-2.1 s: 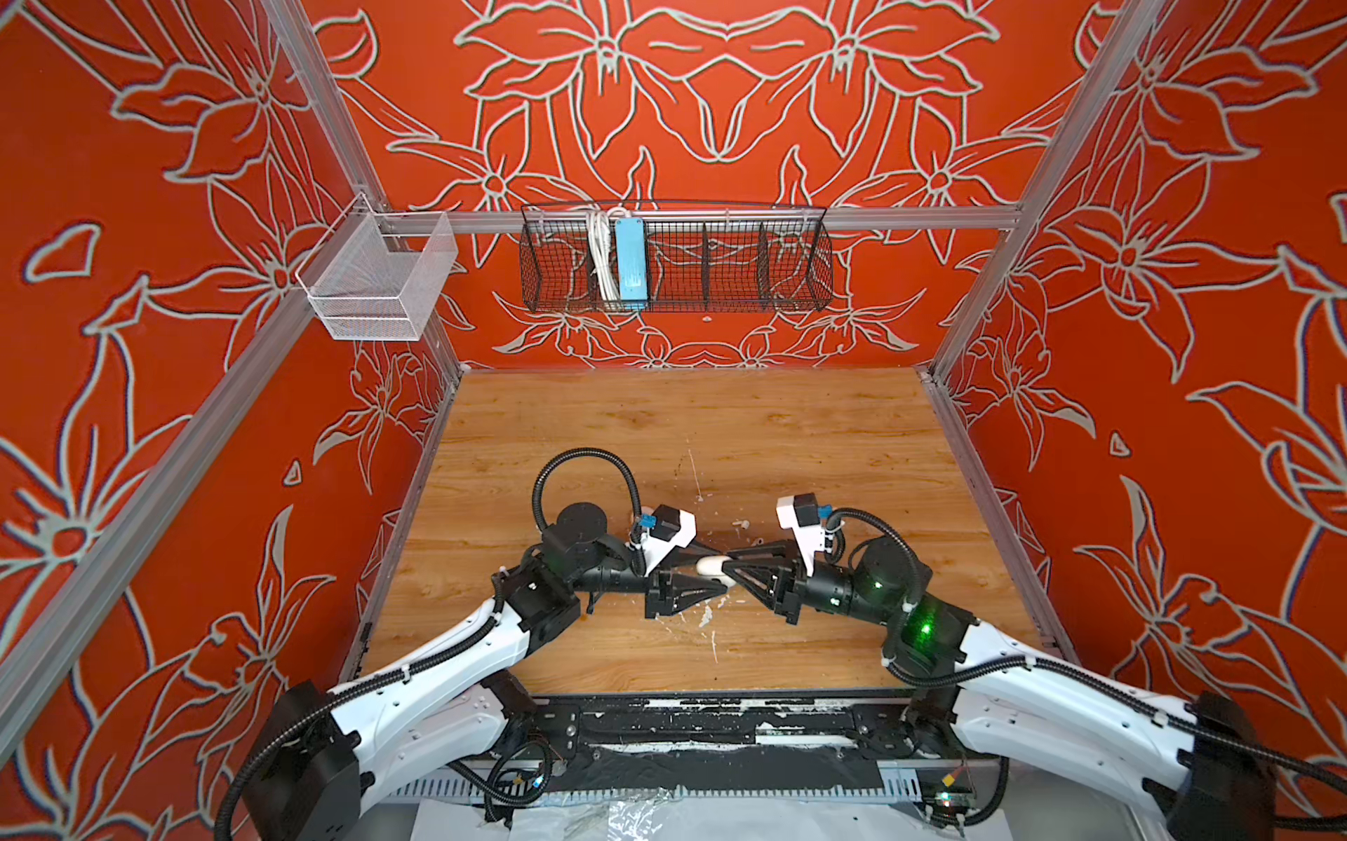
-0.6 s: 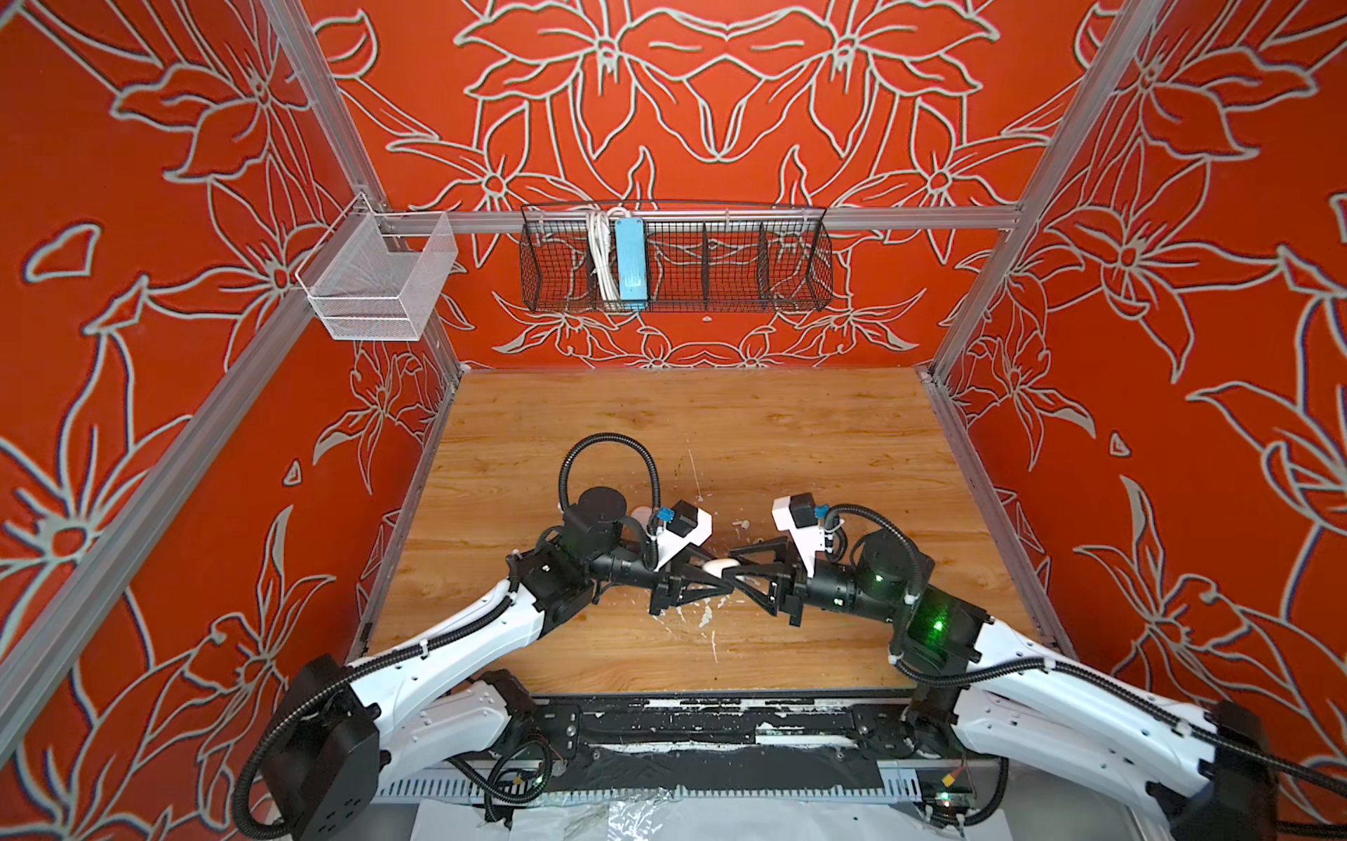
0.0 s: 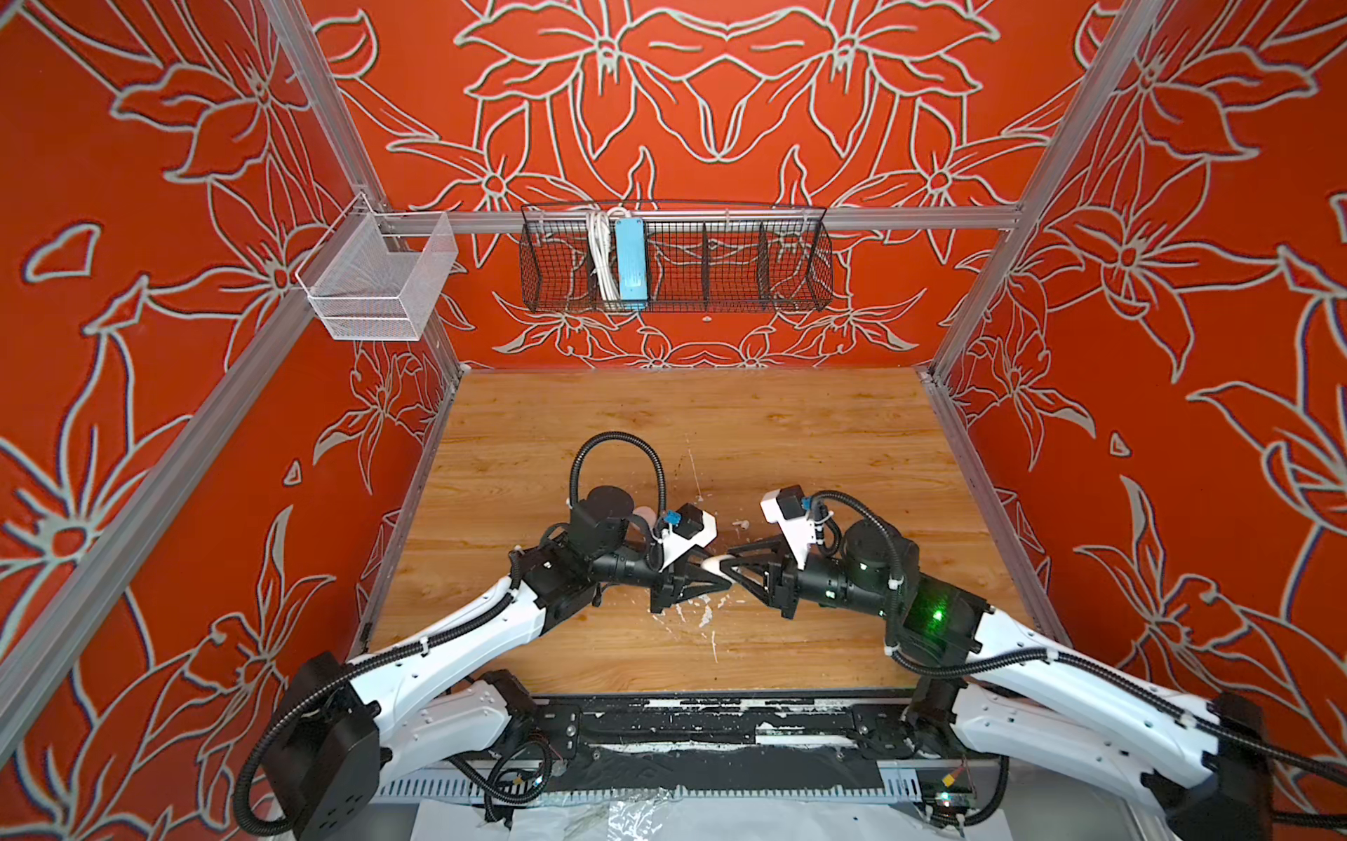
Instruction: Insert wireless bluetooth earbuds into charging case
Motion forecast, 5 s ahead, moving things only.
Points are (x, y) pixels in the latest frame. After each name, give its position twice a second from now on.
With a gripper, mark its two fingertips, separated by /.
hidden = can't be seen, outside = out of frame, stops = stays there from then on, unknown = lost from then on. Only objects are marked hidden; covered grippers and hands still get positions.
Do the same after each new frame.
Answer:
robot's left gripper: (727, 571)/(728, 584) (727, 584)/(728, 597) (729, 589)/(730, 602) (732, 592)/(731, 611) (731, 557)/(733, 591) (727, 561)/(727, 590) stops
robot's right gripper: (721, 560)/(726, 551) (721, 577)/(725, 567) (723, 587)/(726, 575) (726, 592)/(728, 583) (734, 571)/(736, 562) (747, 544)/(747, 533) (741, 556)/(740, 544) (738, 567)/(737, 555) stops

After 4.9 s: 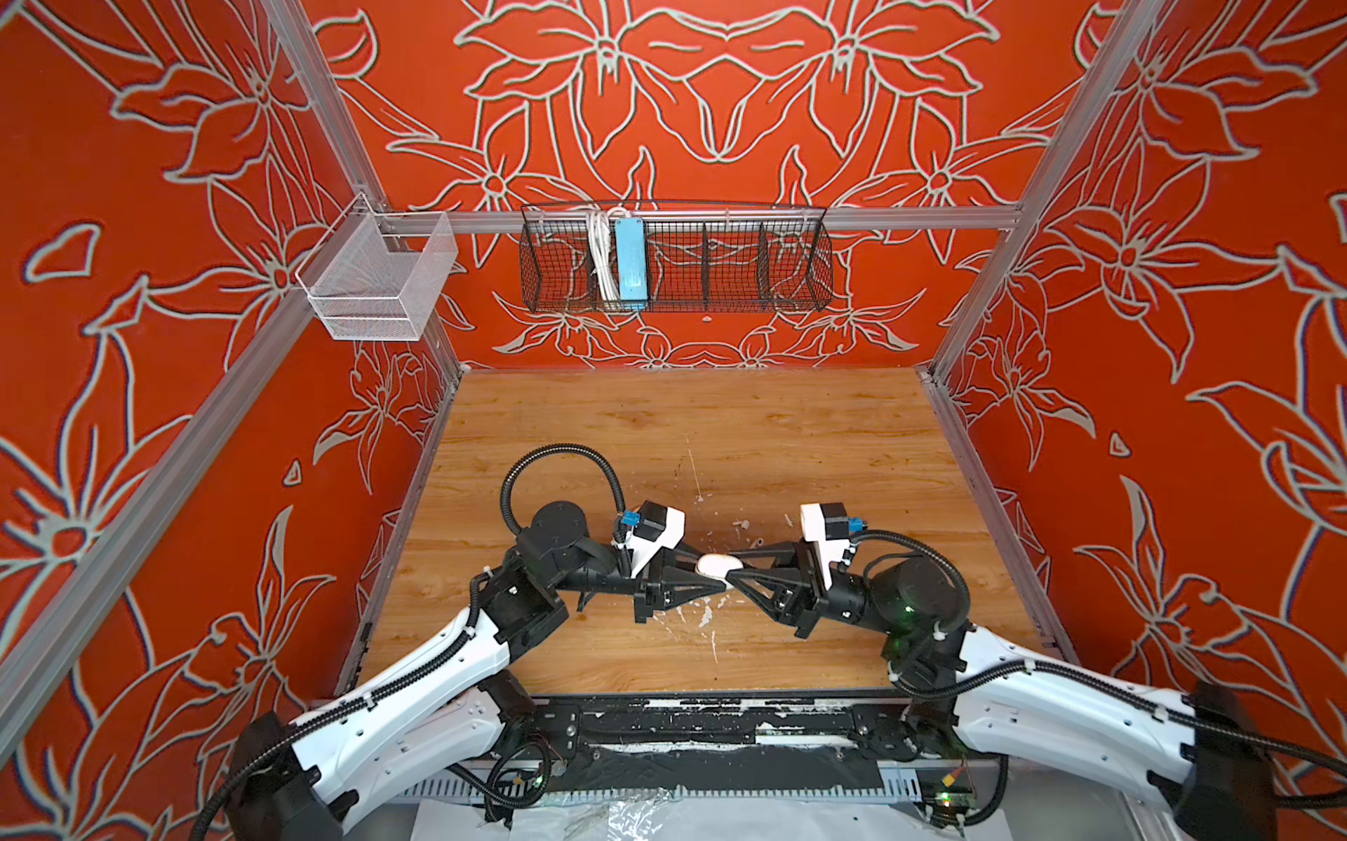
white earbud charging case: (718, 568) (720, 574) (718, 574) (705, 540) (684, 515) (682, 515) (682, 515) (684, 517) (684, 525) (684, 559) (684, 587)
robot's left gripper: (723, 569)/(723, 584) (725, 579)/(724, 594) (720, 579)/(720, 594) (712, 550)/(716, 563) (684, 521)/(691, 530) (683, 521)/(690, 530) (684, 523)/(691, 532) (685, 523)/(691, 533) (686, 527)/(692, 538) (680, 552)/(685, 565) (685, 585)/(688, 600)
robot's right gripper: (732, 572)/(731, 557) (730, 549)/(736, 529) (734, 532)/(748, 518) (795, 470)/(824, 472) (757, 528)/(781, 527) (747, 535)/(768, 534) (747, 538)/(763, 537) (751, 539)/(761, 539) (753, 540)/(761, 540) (770, 524)/(776, 524) (804, 511)/(810, 511)

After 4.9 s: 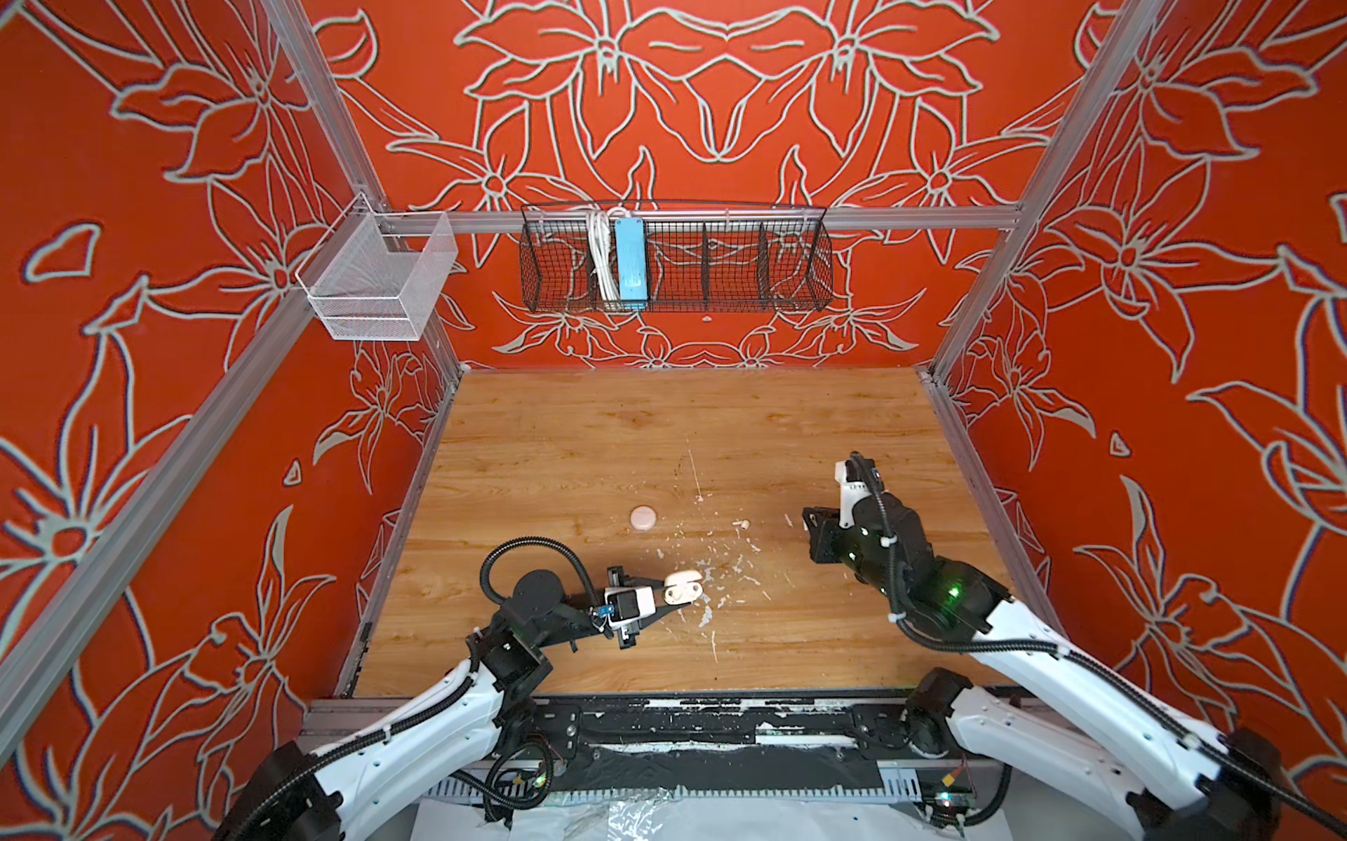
white wireless earbud: hidden hidden hidden (750, 540) (751, 540) (741, 547) (723, 557) (701, 563) (690, 567) (680, 563) (681, 557)
robot's right gripper: (804, 511)/(809, 512) (775, 521)/(781, 520) (762, 529)/(768, 527) (753, 540)/(758, 537) (752, 545)/(759, 544) (739, 551)/(746, 550) (721, 559)/(728, 557) (699, 560)/(705, 558) (689, 567)/(695, 564) (680, 563)/(686, 559) (686, 555)/(693, 551)

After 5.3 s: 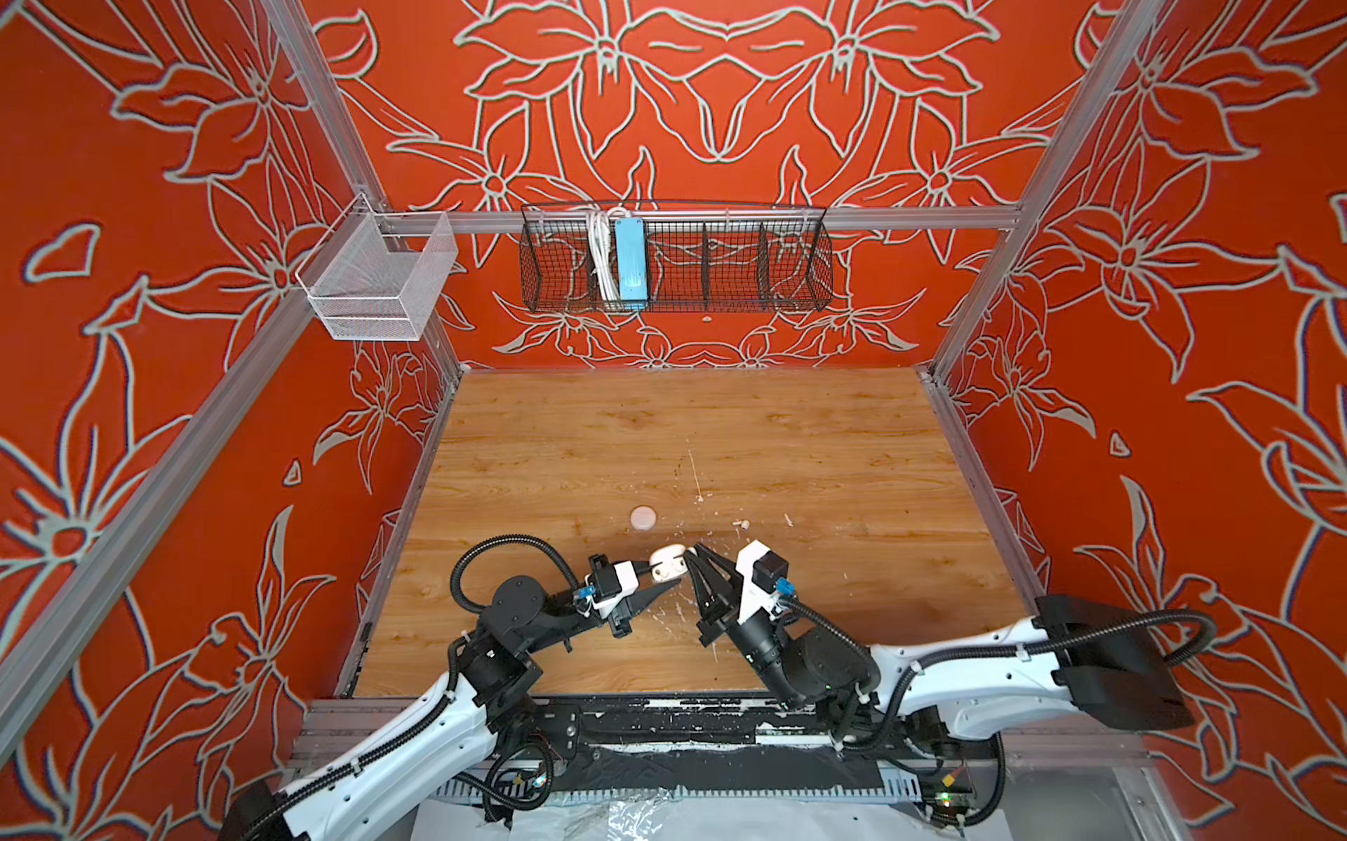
robot's right gripper: (685, 550)/(691, 546) (680, 555)/(686, 550) (685, 558)/(691, 553) (685, 555)/(691, 550) (682, 555)/(688, 551) (684, 559)/(690, 554) (680, 575)/(704, 553) (723, 551)/(744, 535) (700, 563)/(717, 548) (693, 569)/(708, 554) (684, 570)/(699, 554)

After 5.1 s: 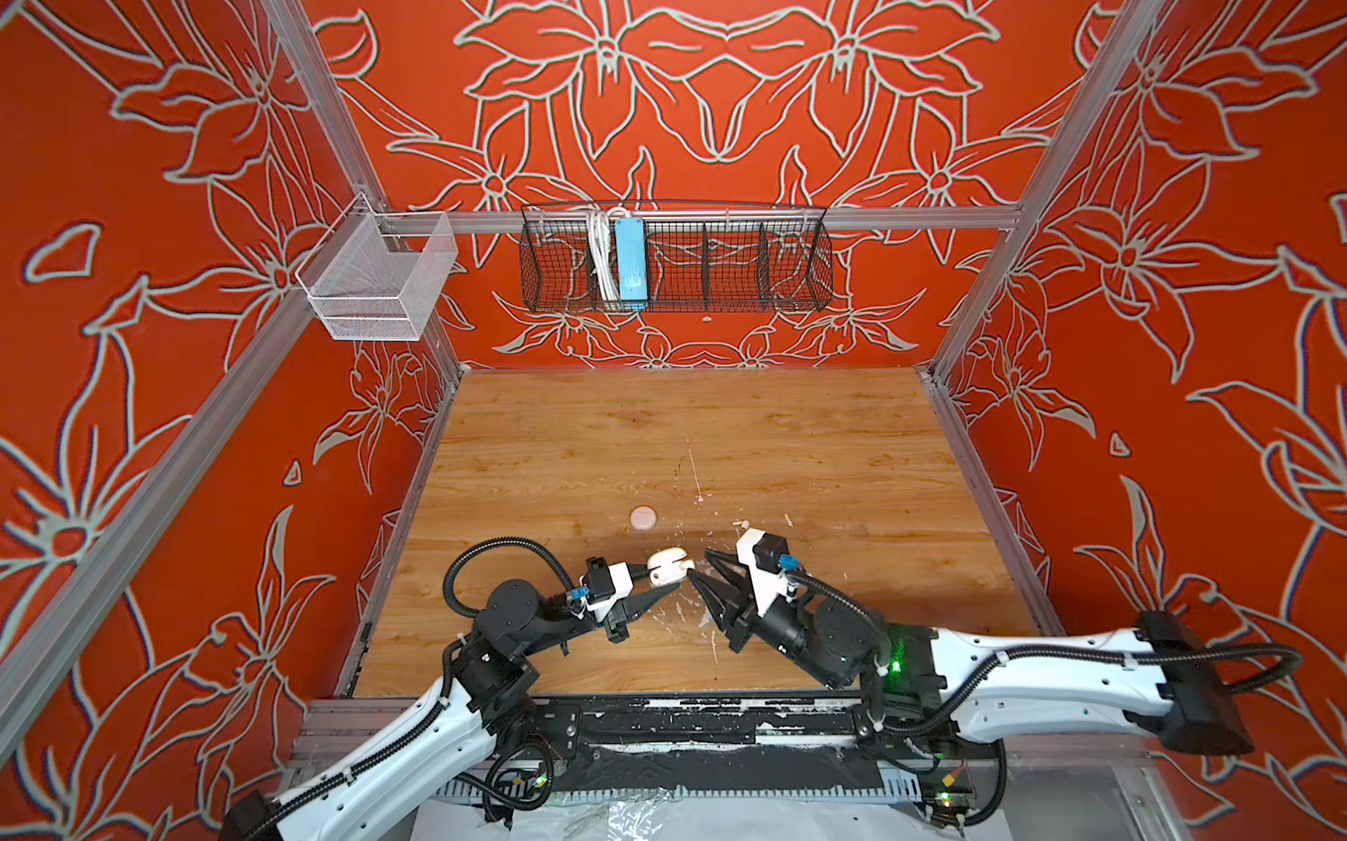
white earbud charging case: (669, 566) (671, 567) (671, 568) (676, 567) (683, 565) (690, 563) (703, 587) (709, 596) (709, 600) (707, 600) (700, 588)
white wireless earbud: (680, 566) (682, 567) (682, 568) (686, 567) (692, 566) (699, 566) (711, 591) (716, 601) (716, 605) hidden hidden
robot's left gripper: (671, 565)/(677, 579) (672, 566)/(678, 580) (673, 566)/(678, 580) (673, 566)/(678, 580) (677, 561)/(682, 575) (688, 565)/(692, 580) (702, 591)/(702, 607) (705, 596)/(705, 611) (706, 599)/(705, 614) (705, 603)/(704, 618) (694, 589)/(695, 603)
robot's right gripper: (689, 568)/(703, 552) (718, 548)/(719, 548) (692, 559)/(692, 559) (689, 561)/(689, 561) (723, 572)/(741, 549) (733, 601)/(752, 555) (730, 620)/(734, 585) (720, 625)/(722, 599) (720, 623)/(721, 604) (716, 620)/(717, 609) (702, 601)/(705, 591)

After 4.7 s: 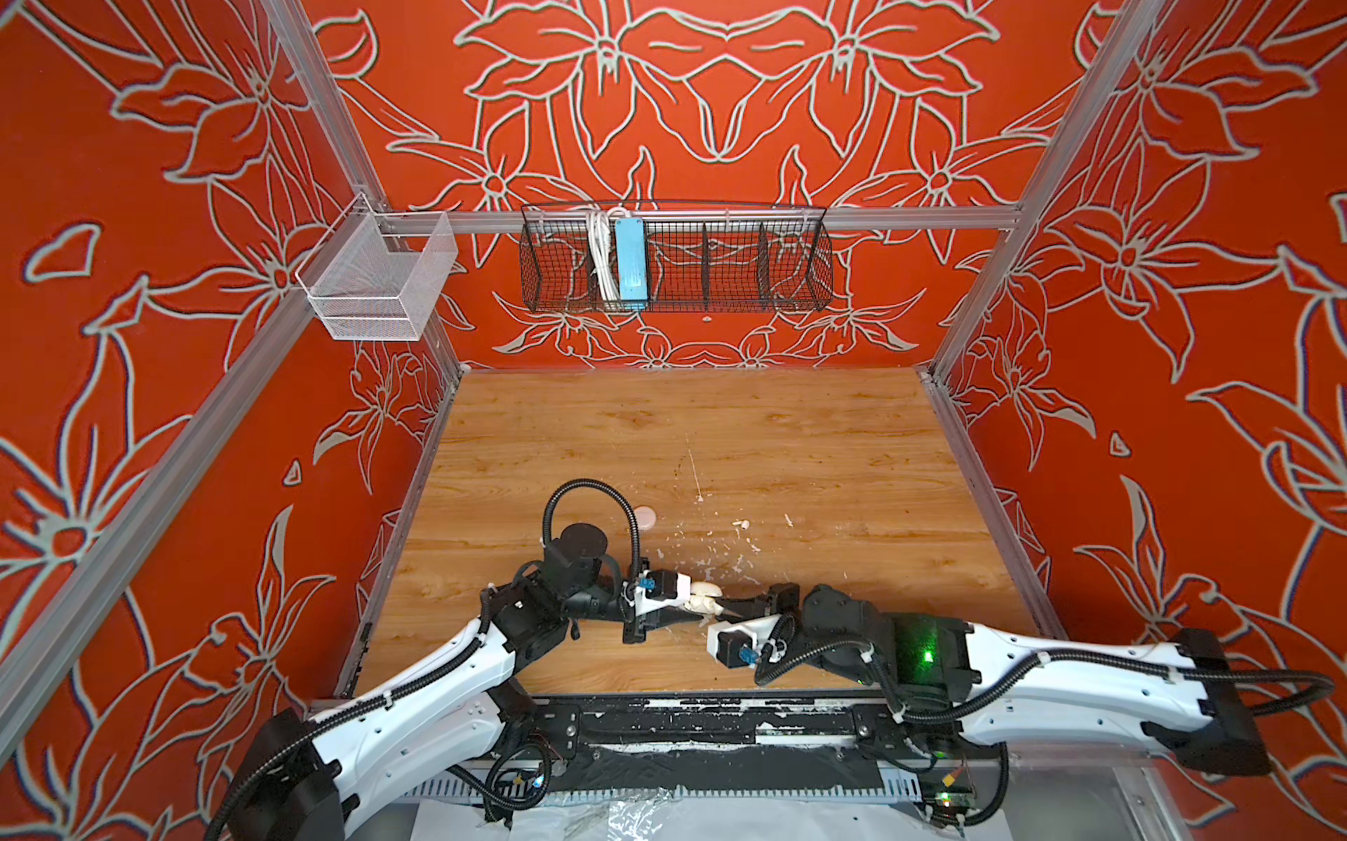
white earbud charging case: (705, 599) (696, 581) (688, 562) (686, 555) (691, 570) (679, 547) stops
robot's left gripper: (701, 600)/(701, 615) (689, 576)/(692, 591) (686, 560)/(690, 574) (687, 561)/(691, 576) (692, 578)/(695, 593) (676, 543)/(681, 554) stops
robot's right gripper: (711, 614)/(712, 604) (696, 585)/(700, 575) (691, 564)/(697, 557) (675, 561)/(691, 550) (737, 526)/(758, 516) (797, 490)/(821, 491) (741, 521)/(759, 522) (734, 516)/(748, 516) stops

